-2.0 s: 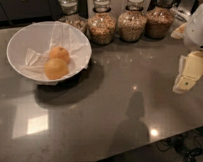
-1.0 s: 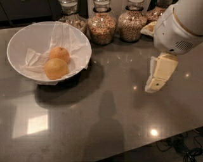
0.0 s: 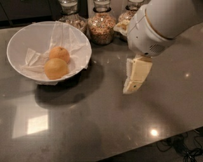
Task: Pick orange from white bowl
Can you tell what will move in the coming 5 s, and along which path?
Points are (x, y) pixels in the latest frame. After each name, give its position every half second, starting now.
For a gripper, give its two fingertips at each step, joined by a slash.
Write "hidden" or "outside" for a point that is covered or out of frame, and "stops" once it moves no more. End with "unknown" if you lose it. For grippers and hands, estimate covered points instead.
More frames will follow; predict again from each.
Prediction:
robot gripper: (126, 92)/(114, 28) (108, 90)/(98, 26) (90, 89)/(81, 24) (72, 87)/(65, 21) (65, 85)/(59, 20) (49, 89)/(61, 27) (37, 87)/(61, 34) (30, 84)/(60, 40) (30, 82)/(60, 41) (30, 80)/(62, 42) (32, 78)/(62, 44)

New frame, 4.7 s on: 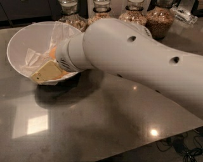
robot gripper: (32, 79)/(62, 43) (31, 77)/(62, 44) (32, 76)/(62, 45) (32, 76)/(62, 46) (32, 76)/(62, 47) (32, 75)/(62, 47) (34, 72)/(62, 47) (37, 71)/(64, 48) (40, 72)/(66, 51) (36, 74)/(63, 54) (36, 75)/(61, 56)

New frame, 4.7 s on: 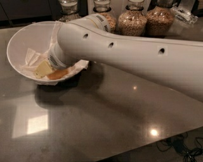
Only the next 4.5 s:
yellowish orange: (56, 69) (55, 69) (54, 70) (54, 70) (54, 70) (54, 70) (54, 69) (56, 65) (60, 55) (64, 49)
robot gripper: (35, 75)/(62, 55) (37, 74)/(61, 57) (39, 74)/(60, 59) (40, 73)/(60, 61) (41, 73)/(59, 62) (41, 74)/(60, 62) (41, 73)/(60, 60) (43, 69)/(62, 56) (49, 61)/(67, 47) (54, 56)/(70, 40)

